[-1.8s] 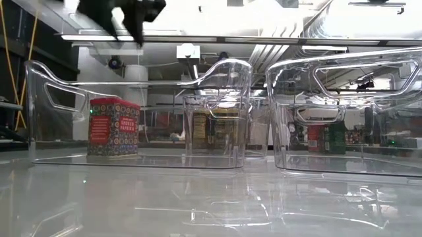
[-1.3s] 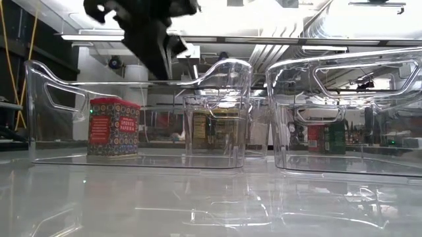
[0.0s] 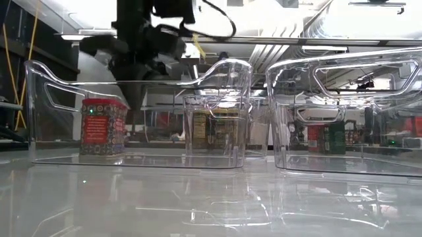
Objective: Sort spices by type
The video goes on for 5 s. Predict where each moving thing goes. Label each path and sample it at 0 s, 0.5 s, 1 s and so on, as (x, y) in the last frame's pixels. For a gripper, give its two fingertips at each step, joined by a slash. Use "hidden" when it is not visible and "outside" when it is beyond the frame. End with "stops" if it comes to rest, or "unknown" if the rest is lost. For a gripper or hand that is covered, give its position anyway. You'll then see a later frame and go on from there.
robot's left gripper: (136, 109)/(136, 109) (139, 62)/(139, 62) (119, 88)/(123, 89) (100, 105)/(107, 110) (98, 120)/(102, 121) (99, 123)/(103, 125) (95, 105)/(100, 106) (132, 54)/(133, 54) (136, 52)/(136, 52) (144, 69)/(145, 69) (128, 91)/(129, 90)
robot's right gripper: outside outside outside outside outside outside outside (254, 1)/(254, 1) (256, 2)/(256, 2) (286, 22)/(286, 22) (315, 71)/(315, 71)

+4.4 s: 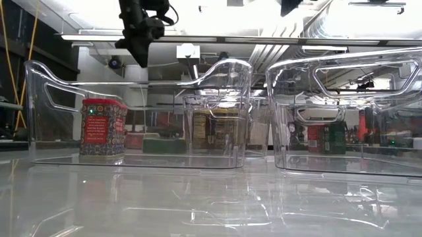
red patterned paprika tin: (318, 138) (318, 138) (318, 138) (318, 138) (318, 138) (318, 138) (318, 138) (320, 138) (319, 127) (289, 91) (231, 64)
robot's left gripper: (144, 68)/(144, 67) (137, 82)/(138, 82) (129, 96)/(130, 95) (135, 92)/(137, 92) (138, 91)/(139, 90) (135, 91)/(136, 90) (135, 90)/(136, 89) (133, 91)/(133, 90) (132, 92)/(133, 91) (129, 93)/(130, 93) (115, 64)/(115, 63)
robot's right gripper: (282, 19)/(282, 19) (307, 62)/(307, 62) (311, 91)/(311, 91) (296, 103)/(296, 103) (297, 107)/(308, 111) (309, 112)/(337, 118) (317, 124)/(345, 130) (309, 139)/(335, 145) (317, 136)/(332, 139) (271, 69)/(281, 76) (190, 12)/(197, 29)

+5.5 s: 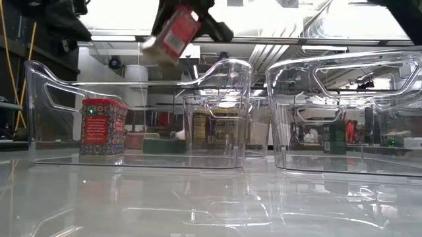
red patterned paprika tin: (104, 128) (104, 128) (102, 128) (83, 128) (82, 128) (82, 128) (82, 128) (82, 128) (83, 128) (88, 127) (90, 127)
red patterned paprika tin: (173, 37) (158, 88) (147, 91) (134, 98) (121, 120) (124, 127) (125, 128) (125, 128) (125, 128) (128, 128) (130, 128)
clear plastic bin with scooped side: (138, 120) (138, 120) (138, 120) (117, 120) (117, 120) (117, 120) (117, 120) (117, 120) (117, 120) (126, 119) (129, 118)
robot's left gripper: (91, 42)/(91, 40) (66, 57)/(66, 56) (58, 76)/(58, 75) (59, 77)/(59, 75) (59, 77)/(59, 75) (59, 77)/(59, 75) (60, 77)/(60, 75) (61, 81)/(61, 81) (76, 94)/(76, 94) (89, 95)/(89, 95) (93, 99)/(93, 99)
robot's right gripper: (155, 37)/(173, 52) (143, 94)/(166, 104) (131, 100)/(155, 111) (120, 102)/(144, 115) (106, 100)/(137, 118) (106, 89)/(136, 108) (128, 72)/(134, 76) (131, 102)/(131, 102) (120, 110)/(120, 110) (93, 105)/(93, 106) (125, 77)/(125, 77)

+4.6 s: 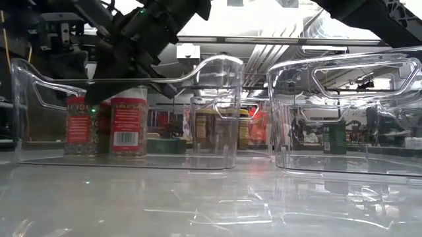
clear plastic bin with scooped side: (128, 118) (129, 118) (130, 118) (137, 118) stops
robot's left gripper: (91, 96)/(91, 96) (89, 101)/(89, 101) (39, 117)/(39, 117) (57, 113)/(57, 113) (64, 114)/(64, 114) (68, 104)/(68, 104) (71, 95)/(71, 95) (68, 91)/(68, 91) (64, 90)/(64, 90) stops
robot's right gripper: (90, 103)/(90, 103) (139, 83)/(139, 83) (156, 122)/(156, 122) (141, 116)/(141, 116) (156, 112)/(156, 112) (200, 58)/(200, 58) outside outside outside outside outside

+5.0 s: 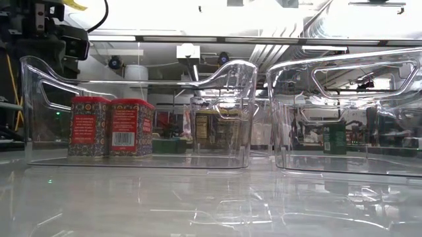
red patterned paprika tin: hidden (196, 18) (179, 91) (177, 106) (175, 120) (174, 129) (174, 129) (161, 129) stops
robot's left gripper: (63, 90)/(63, 90) (64, 93)/(64, 93) (64, 99)/(64, 99) (65, 98)/(65, 98) (66, 97)/(66, 97) (65, 99)/(65, 99) (68, 99)/(68, 99) (73, 99)/(73, 99) (85, 78)/(85, 78) (118, 66)/(118, 66) (158, 42)/(158, 42)
robot's right gripper: outside (189, 11)/(209, 31) (168, 82)/(196, 92) (170, 100)/(199, 107) (158, 101)/(197, 112) (212, 90)/(229, 93) (210, 129)/(210, 129) (183, 123)/(183, 123) (264, 71)/(264, 71) (324, 95)/(325, 95) (323, 110)/(336, 111)

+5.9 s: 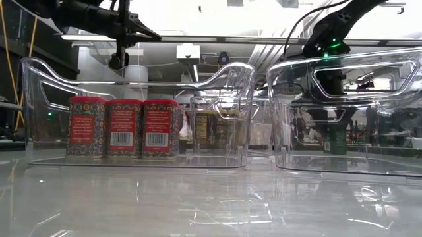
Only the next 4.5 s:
dark green spice tin: (334, 138) (303, 81) (312, 48) (310, 114) (303, 130) (303, 132) (303, 133) (300, 133) (293, 134) (291, 134)
robot's left gripper: (161, 40)/(161, 40) (158, 47)/(158, 47) (158, 48)/(158, 48) (158, 48)/(158, 48) (158, 48)/(158, 48) (158, 48)/(158, 48) (156, 52)/(156, 52) stops
robot's right gripper: (324, 139)/(340, 138) (301, 77)/(307, 79) (309, 42)/(308, 50) (302, 117)/(301, 118) (296, 123)/(296, 124) (292, 71)/(292, 77) (311, 80)/(312, 81) (296, 112)/(296, 112) (282, 101)/(282, 101) (282, 116)/(282, 116)

